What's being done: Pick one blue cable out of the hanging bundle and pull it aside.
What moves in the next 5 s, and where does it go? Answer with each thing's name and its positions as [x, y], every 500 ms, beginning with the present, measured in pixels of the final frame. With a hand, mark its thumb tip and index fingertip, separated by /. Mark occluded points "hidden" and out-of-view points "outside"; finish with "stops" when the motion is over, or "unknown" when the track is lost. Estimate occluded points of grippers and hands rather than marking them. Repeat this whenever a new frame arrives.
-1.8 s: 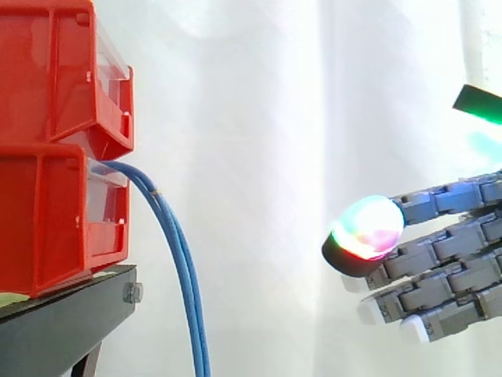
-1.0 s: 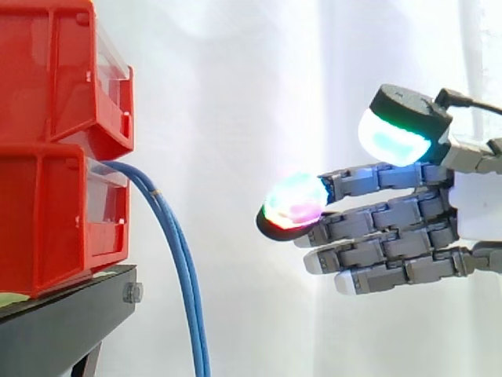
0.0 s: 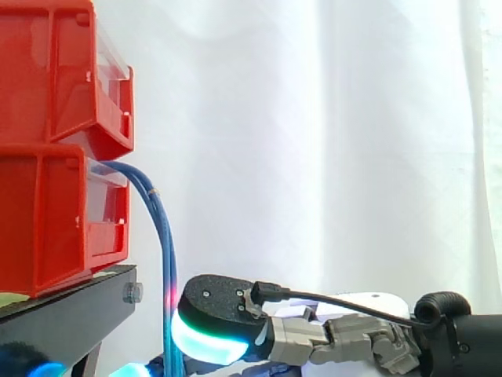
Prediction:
blue cable: [170, 245] [174, 244] [177, 244] [188, 242] [194, 241] [203, 237] [189, 242] [185, 243] [183, 243] stops
blue cable: [169, 245] [171, 244] [174, 244] [186, 242] [191, 240] [201, 236] [186, 242] [183, 243] [181, 243] stops
blue cable with a tan band: [166, 247] [169, 247] [172, 246] [183, 243] [187, 243] [199, 240] [183, 243] [179, 244] stops
five-fingered robot hand: [204, 342]/[128, 375] [215, 306]/[137, 361] [225, 270]/[147, 345] [231, 238]/[159, 306] [228, 218]/[157, 284] [214, 151]/[149, 222] [204, 203]/[137, 268] [205, 216]/[139, 279] [208, 219]/[143, 281] [211, 221]/[146, 282] [213, 248]/[145, 315]

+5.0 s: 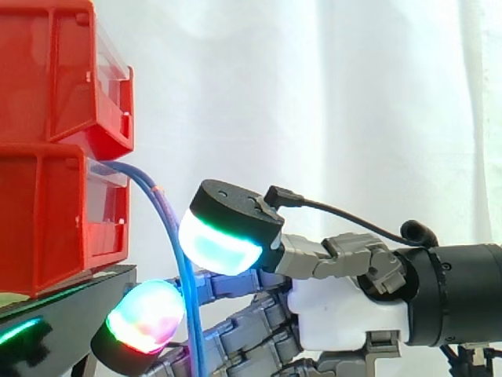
blue cable: [180, 243] [192, 241] [201, 237] [223, 228] [234, 229] [239, 220] [249, 196] [251, 195] [250, 199] [249, 195] [252, 200]
blue cable: [178, 243] [191, 240] [198, 237] [221, 226] [227, 229] [228, 221] [236, 199] [235, 197] [231, 201] [231, 196] [236, 200]
blue cable with a tan band: [177, 246] [187, 243] [195, 240] [208, 235] [206, 237] [213, 232] [223, 212] [225, 209] [224, 211] [229, 206] [224, 216]
five-fingered robot hand: [213, 248]/[145, 315] [220, 203]/[155, 268] [227, 194]/[166, 257] [232, 173]/[175, 227] [238, 185]/[183, 228] [235, 171]/[184, 210] [226, 137]/[178, 179] [227, 128]/[180, 177] [229, 125]/[184, 182] [227, 126]/[186, 174] [235, 145]/[193, 182]

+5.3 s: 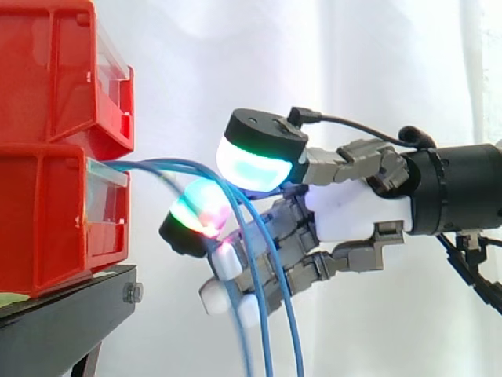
blue cable: [254, 214] [265, 209] [276, 204] [275, 202] [282, 198] [296, 198] [285, 203] [295, 201] [304, 199] stops
blue cable: [238, 216] [251, 211] [264, 206] [271, 202] [284, 201] [270, 204] [254, 211] [247, 214] [241, 218] [232, 223] [224, 228]
blue cable with a tan band: [207, 237] [196, 239] [186, 241] stops
five-fingered robot hand: [248, 168]/[201, 206] [256, 159]/[212, 203] [264, 151]/[223, 201] [262, 158]/[231, 197] [274, 162]/[242, 194] [294, 192]/[243, 200] [274, 156]/[238, 203] [277, 153]/[249, 201] [279, 151]/[259, 200] [293, 165]/[272, 209] [306, 179]/[286, 218]

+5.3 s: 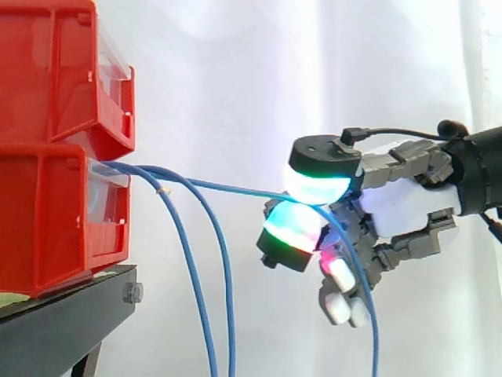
blue cable: [307, 202] [312, 220] [315, 239] [296, 254] [293, 260] [287, 264] [280, 267] stops
blue cable: [219, 232] [216, 234] [213, 236] [210, 238] [207, 239] stops
five-fingered robot hand: [314, 187]/[294, 223] [357, 218]/[338, 254] [394, 249]/[373, 285] [406, 288]/[381, 324] [409, 303]/[383, 339] [410, 315]/[382, 350] [410, 327]/[382, 361] [410, 332]/[382, 366] stops

